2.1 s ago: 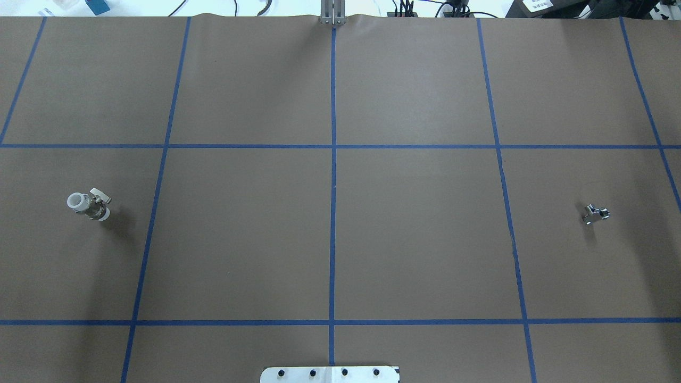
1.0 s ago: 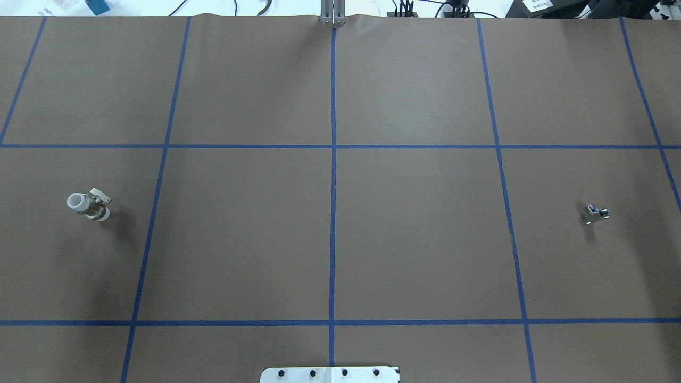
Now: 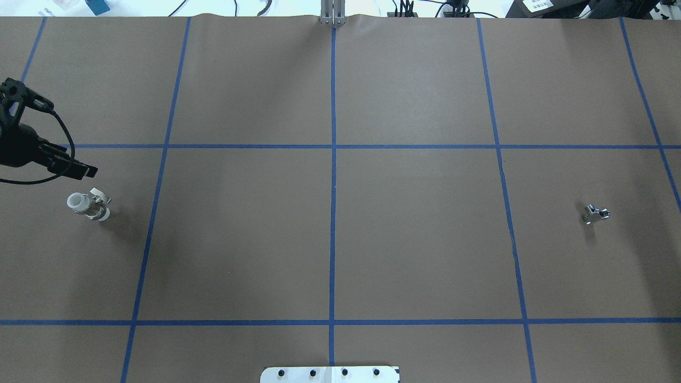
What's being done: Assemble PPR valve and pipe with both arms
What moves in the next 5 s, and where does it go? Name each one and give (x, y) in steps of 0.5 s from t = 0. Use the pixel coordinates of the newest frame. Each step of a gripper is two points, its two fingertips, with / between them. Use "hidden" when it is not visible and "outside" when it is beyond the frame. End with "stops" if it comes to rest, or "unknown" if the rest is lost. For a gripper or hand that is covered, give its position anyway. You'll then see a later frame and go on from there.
white PPR valve: (90, 205) (90, 205) (91, 205) (93, 204) (95, 203) (97, 202) (148, 185) (233, 182) (288, 189) (316, 196) (329, 200)
robot's left gripper: (66, 154)/(94, 173) (68, 180)/(97, 200) (67, 190)/(96, 210) (73, 196)/(100, 215) (81, 200)/(100, 213) (85, 201)/(99, 211) (132, 179)/(149, 184) (227, 177)/(247, 181) (294, 181)/(314, 183) (315, 191)/(335, 193) (322, 197)/(341, 199)

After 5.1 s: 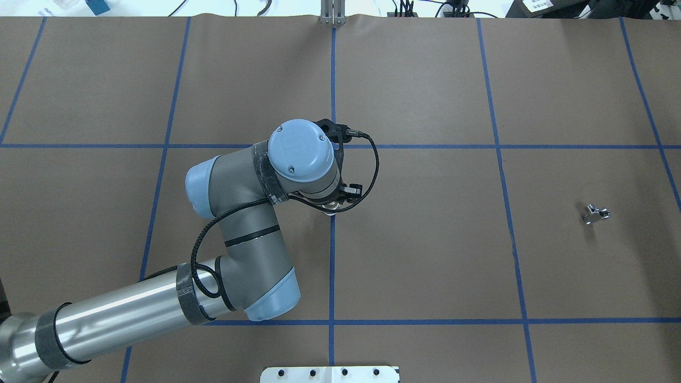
robot's left gripper: (322, 197)/(342, 200) (324, 200)/(347, 204) (319, 194)/(360, 201) (283, 171)/(328, 183) (221, 142)/(263, 160) (141, 107)/(178, 132) (100, 107)/(137, 134) (71, 116)/(109, 143) stops
robot's right gripper: outside outside outside outside outside outside outside outside (643, 224)/(677, 212) (600, 219)/(630, 208) (585, 222)/(610, 212)

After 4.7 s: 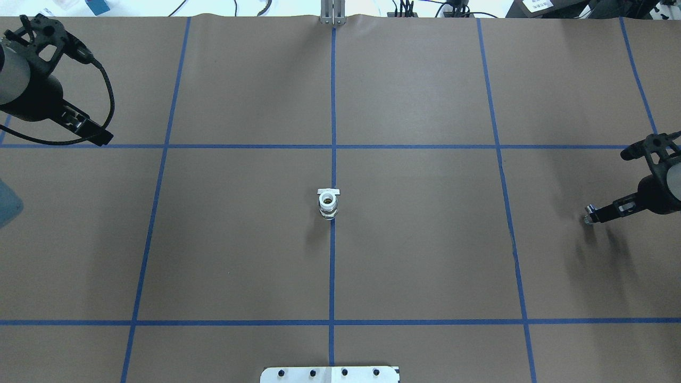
small chrome pipe fitting: (596, 214) (596, 214) (593, 213) (583, 204) (526, 168) (436, 157) (365, 171) (328, 184) (328, 187) stops
robot's left gripper: (70, 112)/(108, 139) (71, 111)/(109, 138) (70, 111)/(109, 138) (67, 111)/(105, 138) outside/(31, 120) outside outside outside stops
robot's right gripper: (592, 219)/(620, 208) (584, 223)/(606, 214) (587, 221)/(598, 216) (578, 210)/(588, 206) (524, 170)/(534, 169) (431, 157)/(444, 158) (354, 170)/(369, 173) (321, 186)/(335, 189) (317, 187)/(330, 189) (318, 187)/(331, 190) (320, 194)/(333, 196)

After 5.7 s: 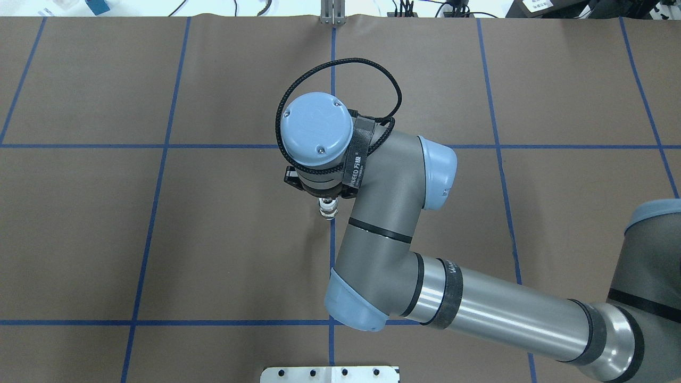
robot's right gripper: (318, 193)/(332, 196) (320, 194)/(333, 196) (319, 193)/(332, 196) (319, 193)/(332, 196) (319, 193)/(332, 196) (318, 193)/(331, 195) (318, 193)/(331, 195) (317, 192)/(333, 195) (310, 190)/(341, 196) (308, 174)/(352, 183) (387, 125)/(437, 131)

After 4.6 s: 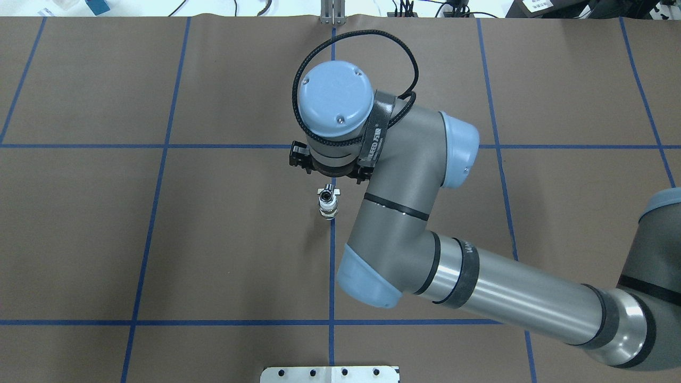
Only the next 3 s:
robot's right gripper: (312, 170)/(357, 179) (403, 118)/(453, 123) (555, 107)/(603, 97) outside outside outside outside

